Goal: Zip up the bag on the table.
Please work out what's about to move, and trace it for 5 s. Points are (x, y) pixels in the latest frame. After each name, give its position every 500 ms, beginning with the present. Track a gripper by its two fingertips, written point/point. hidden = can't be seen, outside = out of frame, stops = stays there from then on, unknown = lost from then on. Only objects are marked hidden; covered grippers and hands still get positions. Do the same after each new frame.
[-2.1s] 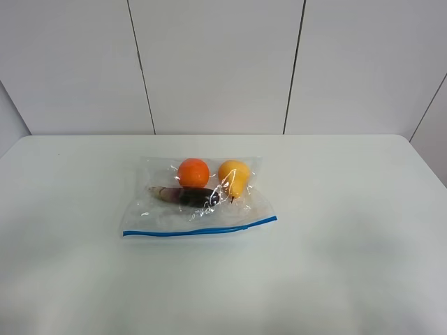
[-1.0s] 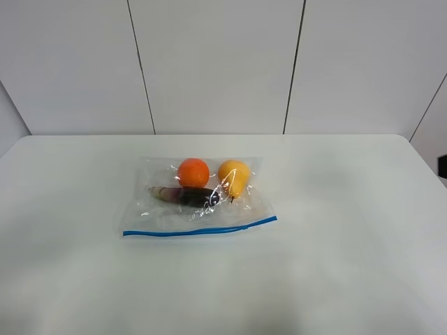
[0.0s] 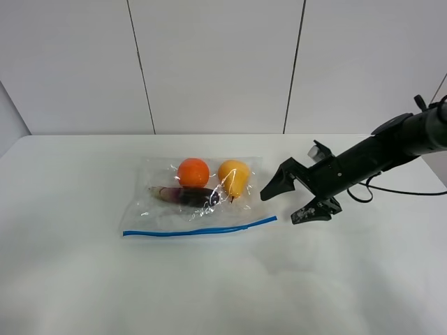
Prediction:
clear zip bag with blue zipper holding produce: (198, 196) (198, 196) (198, 196) (198, 196) (198, 196) (196, 191) (192, 167) (196, 163) stops
right gripper: (262, 199)/(293, 222) (259, 208)/(281, 224) (258, 216)/(274, 226) (263, 220)/(273, 226) (264, 220)/(270, 224) (261, 211)/(264, 214) (245, 170)/(248, 175) (242, 156)/(244, 161) stops

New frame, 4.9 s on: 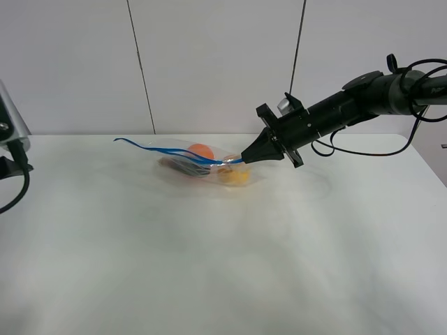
left gripper: (21, 126)/(33, 168) (119, 137)/(130, 182) (217, 148)/(226, 196) (228, 152)/(230, 191) (226, 156)/(227, 179) (224, 159)/(224, 167) (221, 161)/(221, 165) (218, 161)/(218, 164) (193, 152)/(193, 155) (167, 142)/(167, 146) (140, 137)/(140, 141)

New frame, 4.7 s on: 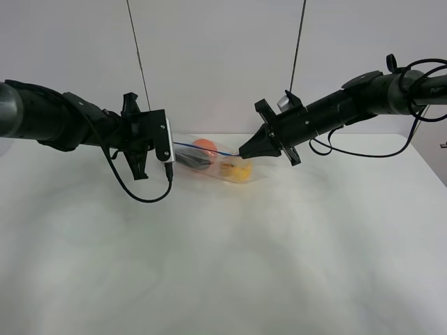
left gripper: (158, 139)/(158, 142) (131, 136)/(131, 140) (118, 137)/(118, 140) (112, 136)/(113, 148) (104, 129)/(107, 146) (99, 120)/(104, 133) (108, 119)/(97, 130) (95, 154)/(60, 162) (64, 191)/(23, 196) (41, 209)/(7, 214) outside

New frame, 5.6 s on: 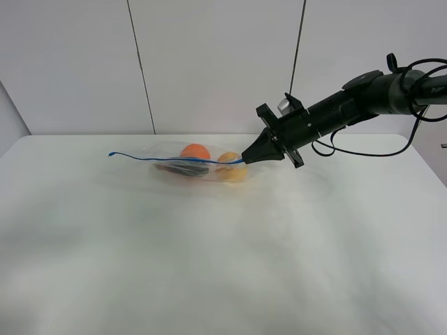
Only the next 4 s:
clear zip bag with blue zipper holding produce: (190, 162) (189, 172) (188, 181) (187, 191) stops
right gripper: (242, 158)/(245, 163) (263, 156)/(279, 158) (285, 154)/(313, 153) (306, 153)/(346, 149) (331, 163)/(378, 160) (377, 237)/(429, 239) (415, 327)/(446, 334) outside outside

